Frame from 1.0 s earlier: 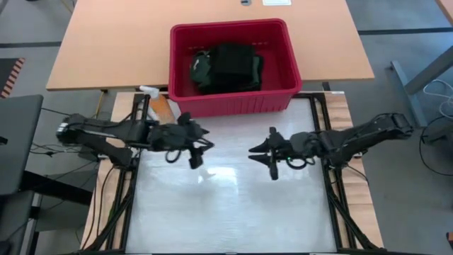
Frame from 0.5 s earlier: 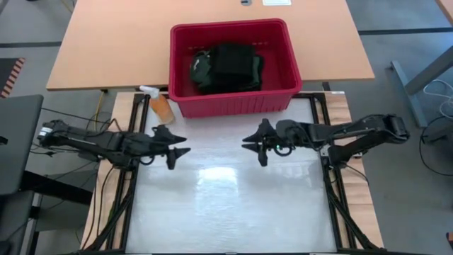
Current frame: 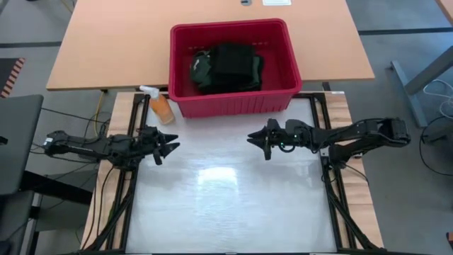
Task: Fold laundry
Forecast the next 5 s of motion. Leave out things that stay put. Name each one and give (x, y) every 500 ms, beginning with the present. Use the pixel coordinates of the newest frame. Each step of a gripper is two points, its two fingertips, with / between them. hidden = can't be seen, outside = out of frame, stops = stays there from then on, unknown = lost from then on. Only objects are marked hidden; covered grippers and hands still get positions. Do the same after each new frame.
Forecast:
robot's left gripper: (179, 136)/(180, 143) (170, 135)/(172, 141) (177, 144)/(177, 150) (178, 156)/(177, 159) stops
robot's right gripper: (246, 140)/(247, 136) (256, 138)/(257, 134) (263, 137)/(263, 135) (267, 131)/(267, 131) (270, 133)/(271, 132) stops

